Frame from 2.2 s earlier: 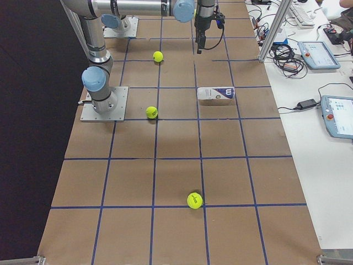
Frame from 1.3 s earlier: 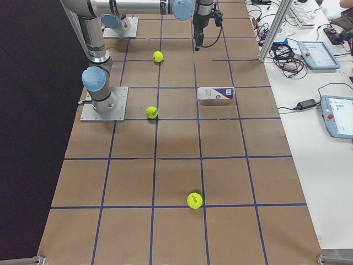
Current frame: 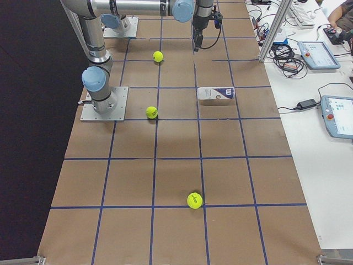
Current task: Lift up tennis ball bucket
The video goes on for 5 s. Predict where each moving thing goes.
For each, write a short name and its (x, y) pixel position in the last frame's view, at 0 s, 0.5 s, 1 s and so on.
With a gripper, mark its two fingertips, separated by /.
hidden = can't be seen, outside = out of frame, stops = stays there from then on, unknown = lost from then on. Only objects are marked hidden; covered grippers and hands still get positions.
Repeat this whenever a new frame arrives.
robot's right gripper: (195, 40)/(196, 51) (195, 40)/(196, 51) (197, 41)/(198, 52) (197, 41)/(198, 52) (197, 39)/(198, 51) (193, 39)/(194, 50) (195, 39)/(196, 50) (205, 47)/(208, 58) (215, 69)/(218, 80) (216, 81)/(218, 92) (216, 86)/(218, 96)

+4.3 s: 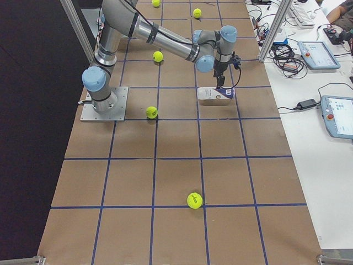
white and blue tennis ball can: (216, 94) (216, 94) (217, 91) (218, 86) (219, 80) (216, 62) (214, 45) (214, 38) (216, 43) (217, 48) (215, 52)
robot's right gripper: (215, 77)/(218, 88) (216, 84)/(218, 95) (216, 87)/(218, 98) (217, 88)/(219, 96) (218, 76)/(222, 83) (212, 48)/(220, 52) (209, 36)/(218, 37) (208, 33)/(217, 32) (210, 39)/(219, 37) (211, 51)/(220, 48) (209, 55)/(219, 53)

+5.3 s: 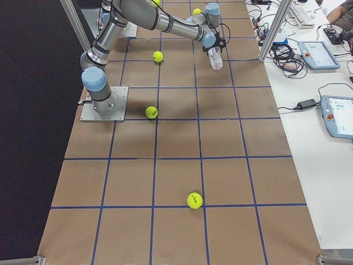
white and blue tennis ball can: (213, 55) (213, 55) (213, 55) (213, 55) (213, 55) (214, 56) (216, 55) (222, 45) (225, 35) (221, 29) (217, 29)
robot's left gripper: outside outside (209, 12)/(213, 14) (213, 31)/(217, 32) (210, 43)/(213, 42) (209, 45)/(213, 43) (212, 44)/(213, 43) (217, 33)/(218, 33) (224, 19)/(225, 19) (219, 14)/(220, 14) (215, 16)/(215, 17)
robot's right gripper: (208, 55)/(221, 53) (212, 50)/(225, 47) (222, 44)/(236, 43) (221, 41)/(235, 45) (212, 43)/(221, 53) (206, 45)/(208, 56) (202, 42)/(202, 51) (203, 44)/(206, 54) (203, 42)/(205, 53) stops

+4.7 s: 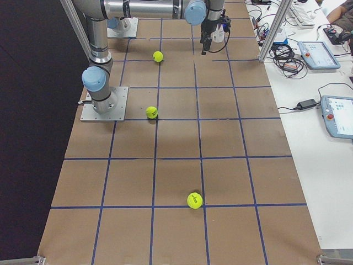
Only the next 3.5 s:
robot's left gripper: (217, 15)/(217, 15) (215, 20)/(214, 20) (214, 24)/(213, 24) (213, 21)/(212, 23) (211, 6)/(206, 13) outside outside outside

